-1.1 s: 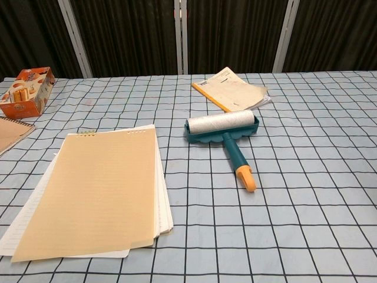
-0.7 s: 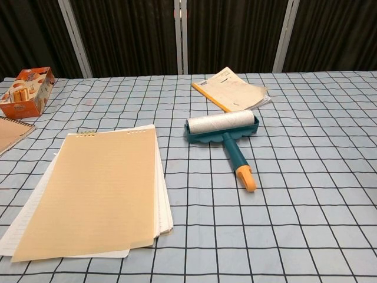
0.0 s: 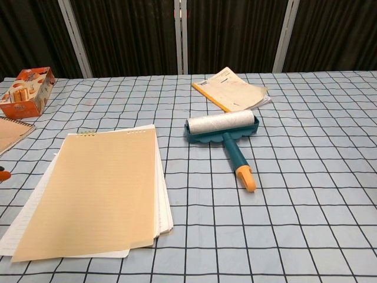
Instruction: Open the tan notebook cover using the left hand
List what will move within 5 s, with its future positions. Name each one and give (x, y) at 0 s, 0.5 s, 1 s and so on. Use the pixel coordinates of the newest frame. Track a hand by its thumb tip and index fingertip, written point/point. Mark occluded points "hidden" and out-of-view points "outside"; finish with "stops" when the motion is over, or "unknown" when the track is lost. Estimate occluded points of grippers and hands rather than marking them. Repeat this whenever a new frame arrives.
tan-covered lined notebook: (98, 190) (98, 190) (98, 190) (98, 190) (98, 190) (102, 184) (105, 179) (109, 173) (113, 167) (109, 172) (103, 180)
left robot hand: (0, 245)/(11, 175) (5, 256)/(49, 184) (17, 261)/(75, 188) (26, 263)/(84, 192) (33, 263)/(89, 193) (39, 251)/(88, 191) (43, 241)/(87, 189) (47, 227)/(88, 182) (51, 207)/(88, 172) (52, 184)/(76, 166) (40, 172)/(57, 164)

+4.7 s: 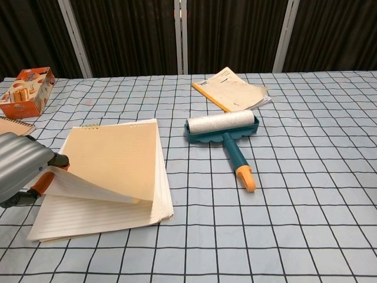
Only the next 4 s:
tan-covered lined notebook: (106, 176) (101, 183) (100, 193) (82, 181) (73, 163) (73, 145) (75, 137) (76, 135) (77, 144)
left robot hand: (52, 173)/(68, 166) (31, 171)/(50, 163) (23, 186)/(44, 179) (10, 132)/(30, 121) (14, 77)/(26, 68) (28, 42)/(33, 36) (32, 26)/(36, 22) (31, 21)/(36, 18) (31, 41)/(39, 39)

